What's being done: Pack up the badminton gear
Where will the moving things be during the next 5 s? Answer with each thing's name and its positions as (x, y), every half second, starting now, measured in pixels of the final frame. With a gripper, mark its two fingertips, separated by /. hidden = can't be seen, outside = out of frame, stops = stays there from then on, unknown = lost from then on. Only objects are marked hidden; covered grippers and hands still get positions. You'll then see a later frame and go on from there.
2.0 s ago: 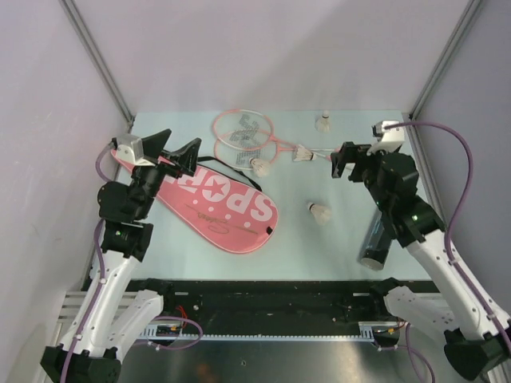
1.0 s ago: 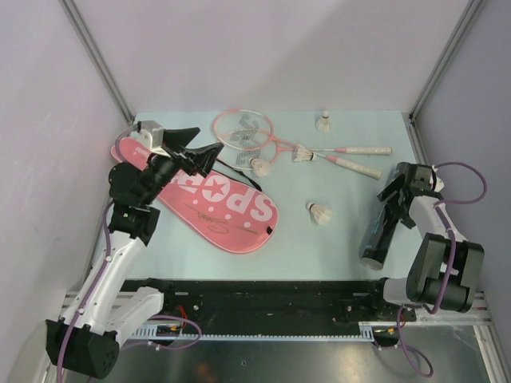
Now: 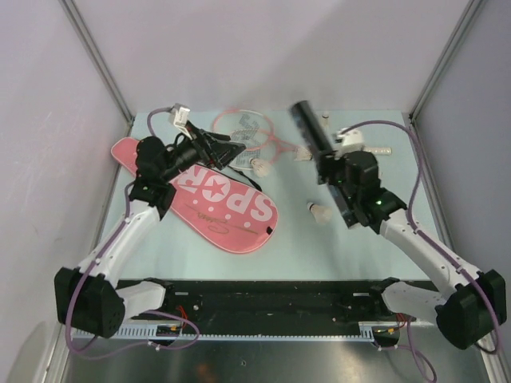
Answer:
black shuttlecock tube: (326, 164) (284, 175) (285, 208) (283, 225) (283, 219) (281, 199) (266, 176) (270, 176) (271, 179) (269, 181) (261, 178)
clear round tube lid: (299, 105) hidden hidden hidden hidden (357, 183) (331, 143) (336, 137) (330, 129) (320, 124) (305, 118)
robot's left gripper: (231, 137)/(245, 145) (235, 145)/(249, 152) (240, 163)/(249, 185) (277, 206)/(273, 229) (284, 216)/(281, 231) (281, 194)/(284, 212) (259, 169)/(270, 184) (265, 171)/(274, 185) (267, 167)/(277, 183) (276, 176)/(284, 192) (264, 170)/(273, 182)
robot's right gripper: (319, 164)/(341, 160) (268, 180)/(284, 164) (282, 218)/(287, 195) (283, 236)/(284, 211) (283, 231)/(283, 206) (288, 212)/(306, 184) (325, 175)/(354, 174) (297, 156)/(310, 167) (293, 146)/(300, 153) (284, 154)/(292, 158) (296, 148)/(315, 146)

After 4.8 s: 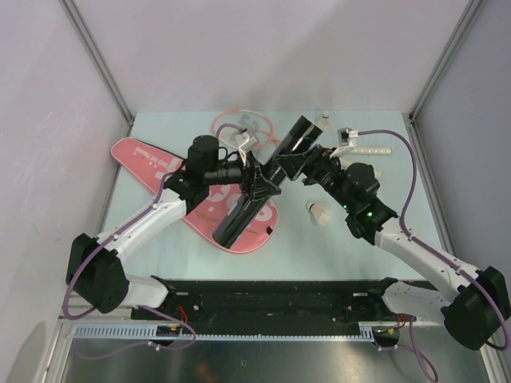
black shuttlecock tube: (267, 182) (250, 169) (249, 170) (250, 170) (252, 169) (246, 174) (233, 169) stops
clear round tube lid: (312, 123) (290, 108) (290, 110) (292, 110) (296, 112) (287, 117) (271, 115) (264, 112) (264, 114) (292, 111) (323, 128)
robot's left gripper: (273, 176)/(281, 189) (256, 161)/(265, 176) (255, 163)/(264, 178) (257, 164)/(265, 180) (257, 163)/(266, 177) (251, 164)/(263, 178) (224, 160)/(243, 174) (217, 155)/(236, 168) (216, 159)/(235, 171) (227, 158)/(244, 173) (223, 160)/(240, 174)
robot's right gripper: (278, 155)/(292, 157) (310, 114)/(322, 105) (295, 115)/(298, 110) (291, 113)/(291, 113) (310, 103)/(310, 103) (292, 94)/(302, 93) (289, 110)/(299, 111) (259, 107)/(266, 105) (257, 114)/(257, 114) (284, 116)/(284, 116) (321, 93)/(321, 93)

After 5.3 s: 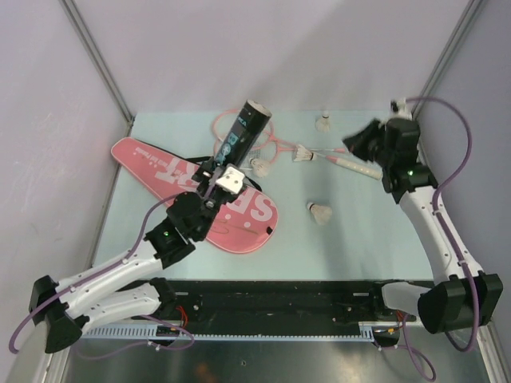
black shuttlecock tube: (227, 166) (233, 171) (232, 171) (234, 171) (243, 175) (249, 179) (253, 180) (251, 182) (241, 189) stops
clear round tube lid: (344, 146) (364, 215) hidden hidden (364, 217) stops
white shuttlecock: (319, 212) (319, 212) (319, 212) (319, 206) (318, 169) (328, 124) (305, 148) (303, 152) (278, 157) (278, 147) (277, 148)
robot's left gripper: (216, 158)/(237, 170) (227, 160)/(248, 173) (226, 159)/(247, 172) (227, 159)/(248, 173) (242, 165)/(259, 182) (245, 169)/(260, 187) (251, 175)/(264, 195) (251, 176)/(264, 196) (239, 180)/(253, 198) (238, 174)/(254, 191) (238, 176)/(254, 193)
robot's right gripper: (346, 138)/(346, 138) (365, 203)/(374, 210) (318, 204)/(331, 212) (312, 206)/(318, 210) (320, 158)/(320, 158) (335, 130)/(335, 130) (306, 150)/(308, 145) (311, 143)/(311, 143) (276, 149)/(276, 149) (280, 142)/(283, 140) (268, 148)/(268, 148)

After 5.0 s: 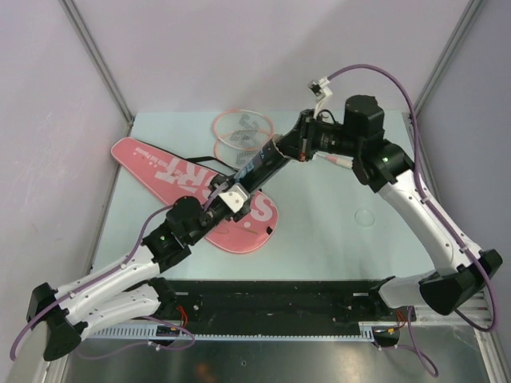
black shuttlecock tube: (242, 185) (235, 177) (222, 168) (217, 167) (216, 167) (227, 171) (241, 179) (249, 183) (252, 184) (252, 186) (242, 181)
white shuttlecock: (276, 148) (268, 135) (249, 117) (241, 111) (240, 110) (259, 120) (283, 138) (293, 148) hidden hidden hidden
white shuttlecock: hidden (303, 154) (303, 154) hidden hidden hidden (324, 122) (311, 142) (299, 152) (297, 158) (278, 149)
robot's left gripper: (239, 176)/(254, 194) (228, 168)/(246, 182) (212, 161)/(233, 171) (206, 158)/(229, 167) (207, 158)/(229, 167) (223, 160)/(243, 173) (243, 168)/(259, 186) (247, 173)/(262, 192) (246, 180)/(260, 198) stops
robot's right gripper: (269, 148)/(269, 148) (296, 129)/(308, 125) (310, 123)/(332, 136) (288, 149)/(307, 153) (307, 154)/(310, 154) (338, 129)/(338, 129) (331, 120)/(331, 120) (313, 141)/(313, 141) (293, 154)/(302, 150) (297, 157)/(310, 152) (280, 162)/(295, 157)

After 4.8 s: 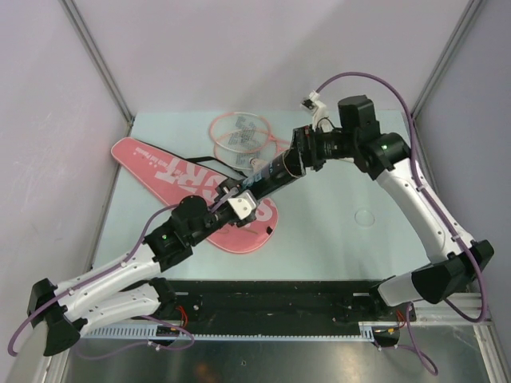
black shuttlecock tube: (251, 188) (228, 169) (205, 161) (208, 162) (217, 166) (230, 171) (254, 185) (258, 189) (258, 189) (255, 190) (247, 178)
white shuttlecock: (290, 164) (258, 126) (221, 105) (225, 105) (242, 111) (264, 124) (299, 156) hidden hidden hidden hidden
white shuttlecock: (259, 166) (259, 166) (259, 166) (274, 155) (293, 141) (313, 130) (326, 148) (315, 165) (312, 167) (300, 169) (291, 151)
robot's left gripper: (247, 182)/(260, 201) (222, 164)/(241, 177) (188, 154)/(212, 159) (194, 153)/(217, 160) (199, 153)/(221, 161) (230, 159)/(249, 174) (251, 177)/(264, 196) (255, 180)/(266, 200) (255, 181)/(266, 201) (252, 182)/(263, 202) (243, 174)/(258, 191)
robot's right gripper: (274, 172)/(287, 165) (305, 142)/(322, 138) (268, 158)/(283, 166) (256, 162)/(267, 169) (256, 157)/(256, 157) (323, 132)/(323, 132) (343, 150)/(343, 150) (316, 174)/(319, 171) (327, 161)/(335, 156) (281, 173)/(292, 168) (302, 160)/(321, 153)

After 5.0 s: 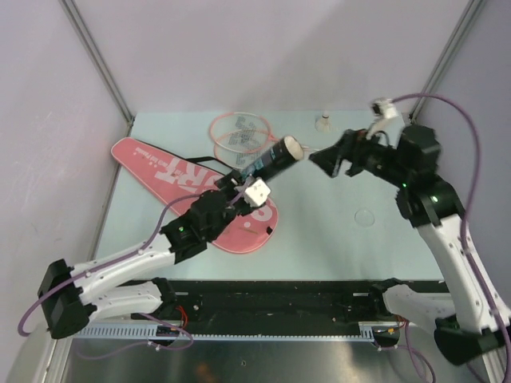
black shuttlecock tube: (247, 177) (234, 168) (229, 164) (228, 164) (224, 167) stops
white shuttlecock: (291, 149) (268, 130) (260, 122) (260, 121) (253, 117) (250, 116) (251, 116) (252, 117) stops
white shuttlecock: (323, 122) (323, 122) hidden hidden (323, 150) (302, 198) (295, 215) (294, 216) (292, 217) (290, 217) (288, 214)
robot's left gripper: (239, 171)/(255, 187) (216, 161)/(235, 172) (220, 161)/(239, 172) stops
robot's right gripper: (309, 156)/(330, 149) (321, 117)/(346, 122) (318, 107)/(339, 112) (323, 116)/(330, 118) (323, 124)/(328, 126) (305, 199)/(314, 204) (295, 211)/(315, 206) (290, 216)/(307, 208) (295, 225)/(314, 218) (283, 217)/(295, 219) (285, 212)/(287, 213)

